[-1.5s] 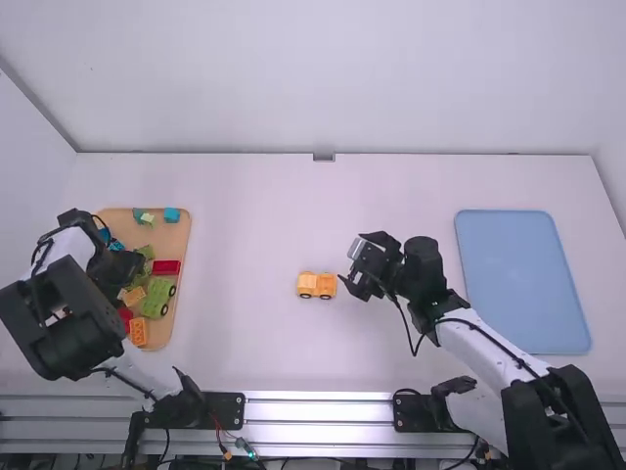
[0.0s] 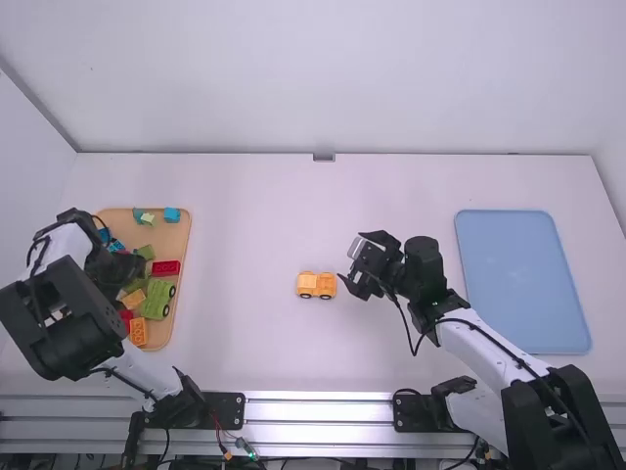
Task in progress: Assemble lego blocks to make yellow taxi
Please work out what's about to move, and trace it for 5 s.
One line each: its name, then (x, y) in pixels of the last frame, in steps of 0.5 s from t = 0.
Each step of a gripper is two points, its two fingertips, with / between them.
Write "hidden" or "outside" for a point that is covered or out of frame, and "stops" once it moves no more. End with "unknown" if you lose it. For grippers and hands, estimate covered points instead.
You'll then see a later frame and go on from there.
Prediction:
robot's left gripper: (124, 309)/(141, 279) (128, 307)/(141, 283) (131, 309)/(139, 287) (134, 303)/(138, 282) (140, 311)/(144, 285) (121, 302)/(143, 267) (115, 311)/(148, 284) (119, 303)/(145, 288) (121, 306)/(146, 294) (126, 308)/(148, 300) (127, 310)/(149, 300)

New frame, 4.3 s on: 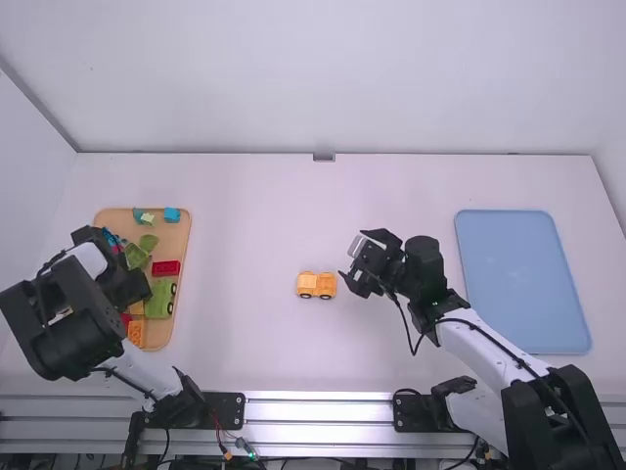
yellow lego block: (137, 305) (137, 305) (142, 305) hidden hidden hidden hidden (220, 237) (246, 237) (272, 236) (292, 236)
green wheeled lego base: (159, 300) (159, 300) (165, 298) (170, 299) (171, 301) (171, 300) (171, 293) stops
orange lego brick: (135, 334) (136, 333) (149, 332) (159, 332) stops
robot's left gripper: (124, 308)/(147, 299) (124, 310)/(148, 301) (135, 311)/(157, 299) (141, 314)/(158, 304) (147, 313)/(158, 306) (147, 301)/(156, 294) (167, 255)/(176, 251) (238, 235)/(243, 243) (295, 237)/(297, 247) stops
robot's right gripper: (340, 270)/(360, 233) (339, 270)/(359, 232) (339, 270)/(359, 232) (339, 270)/(359, 232) (339, 270)/(359, 232) (337, 270)/(356, 231) (326, 249)/(351, 215) (311, 233)/(315, 204) (310, 252)/(301, 221) (296, 254)/(289, 230) (292, 243)/(290, 231)

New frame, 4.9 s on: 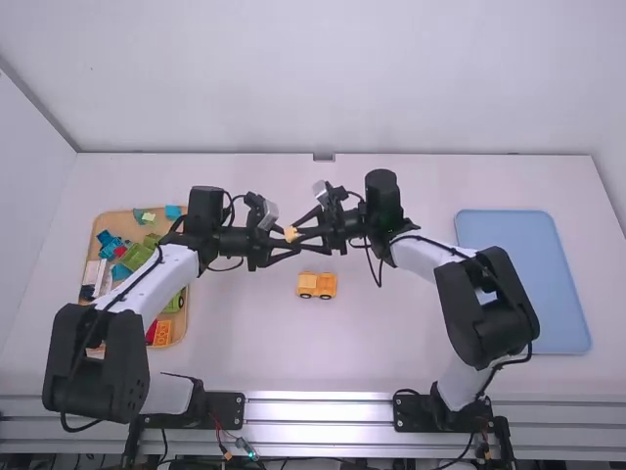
yellow lego block: (292, 236) (291, 234) (302, 232) (347, 229) hidden hidden hidden hidden hidden hidden (362, 288)
robot's left gripper: (298, 239)/(300, 249) (298, 240)/(300, 249) (291, 232)/(302, 261) (255, 211)/(283, 232) (215, 200)/(252, 210) (219, 204)/(255, 213) (223, 210)/(258, 220) (228, 212)/(262, 222) (229, 212)/(262, 223) (231, 217)/(264, 230) (283, 244)/(290, 279)
robot's right gripper: (292, 244)/(290, 231) (292, 241)/(290, 232) (296, 220)/(299, 212) (344, 227)/(353, 223) (360, 276)/(365, 267) (358, 287)/(360, 276) (356, 287)/(358, 276) (354, 290)/(355, 280) (354, 298)/(357, 276) (353, 302)/(356, 265) (363, 290)/(367, 253)

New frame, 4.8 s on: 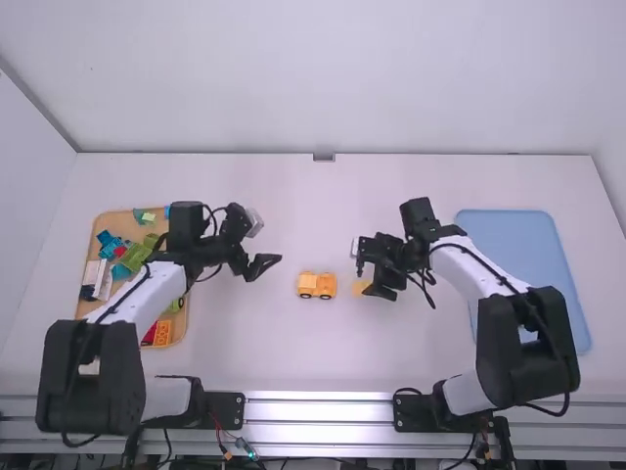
yellow lego block: (362, 288) (362, 288) (362, 288) (361, 288) (360, 289) (356, 286) (349, 278) (341, 278) (331, 283) (326, 283) (324, 283)
robot's left gripper: (262, 226)/(281, 257) (298, 262)/(296, 300) (311, 264)/(307, 303) (311, 262)/(308, 301) (311, 262)/(308, 301) (311, 262)/(308, 301) (312, 265)/(310, 302) (320, 272)/(317, 307) (320, 274)/(319, 302) stops
robot's right gripper: (363, 292)/(366, 254) (360, 294)/(363, 256) (361, 301)/(365, 264) (360, 298)/(362, 270) (358, 298)/(358, 279) (360, 294)/(361, 283) (356, 293)/(357, 283) (334, 287)/(334, 277) (331, 291)/(331, 281) stops

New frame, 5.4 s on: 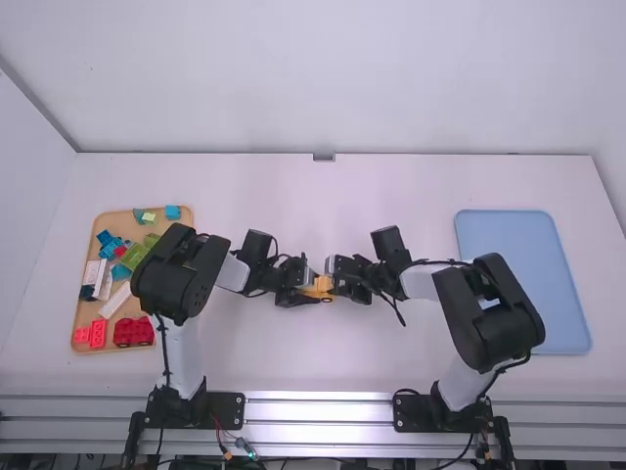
robot's left gripper: (320, 279)/(319, 300) (321, 279)/(320, 300) (320, 284)/(318, 305) (320, 284)/(318, 305) (320, 284)/(318, 305) (320, 284)/(318, 305) (320, 284)/(318, 305) (319, 283)/(317, 304) (320, 279)/(319, 299) (320, 271)/(320, 306) (291, 253)/(298, 288)
robot's right gripper: (328, 291)/(329, 278) (327, 289)/(328, 277) (328, 295)/(329, 284) (322, 294)/(322, 284) (317, 299)/(319, 278) (322, 295)/(322, 270) (324, 288)/(324, 288) (319, 288)/(319, 288) (323, 273)/(324, 267) (334, 271)/(345, 235) (332, 268)/(345, 233)

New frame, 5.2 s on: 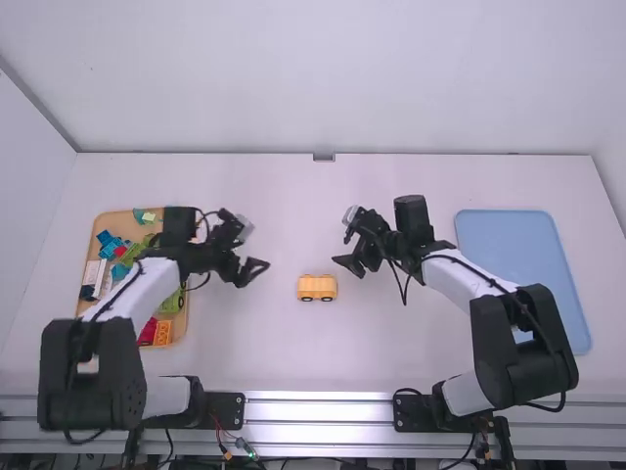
robot's left gripper: (247, 242)/(269, 265) (155, 305)/(194, 286) (145, 313)/(185, 296) (150, 318)/(186, 297) (152, 320)/(176, 285) (169, 330)/(170, 291) (178, 335)/(157, 313) (178, 337)/(150, 320) (169, 334)/(139, 315) (173, 343)/(144, 324) (175, 333)/(158, 322)
robot's right gripper: (333, 258)/(349, 224) (332, 240)/(350, 206) (334, 227)/(355, 194) (333, 217)/(355, 184) (338, 214)/(362, 183) (334, 216)/(358, 186) (334, 217)/(358, 189) stops

